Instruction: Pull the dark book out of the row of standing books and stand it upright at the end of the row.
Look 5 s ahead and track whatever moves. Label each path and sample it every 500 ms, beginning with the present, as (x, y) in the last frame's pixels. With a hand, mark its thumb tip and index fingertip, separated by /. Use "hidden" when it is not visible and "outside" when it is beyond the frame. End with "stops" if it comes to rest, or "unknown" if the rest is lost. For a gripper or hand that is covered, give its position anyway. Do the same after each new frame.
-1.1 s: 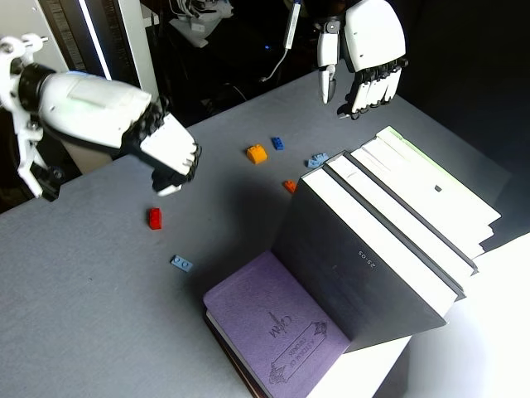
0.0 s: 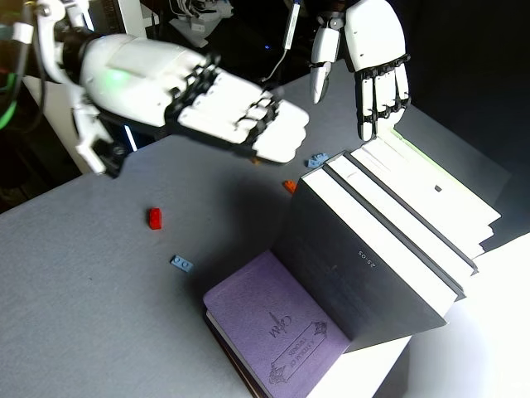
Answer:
dark hardcover book: (366, 245) (366, 245) (366, 244) (362, 240) (340, 220) (317, 200) (298, 187) (295, 204) (295, 217) (294, 222) (294, 223)
left robot hand: (109, 173)/(282, 159) (158, 183)/(357, 125) (184, 198)/(398, 133) (169, 197)/(373, 149) (142, 172)/(332, 140) (115, 146)/(291, 131) (90, 128)/(254, 129) (78, 142)/(238, 155) (83, 161)/(238, 176) (76, 149)/(231, 164) (52, 130)/(218, 147)

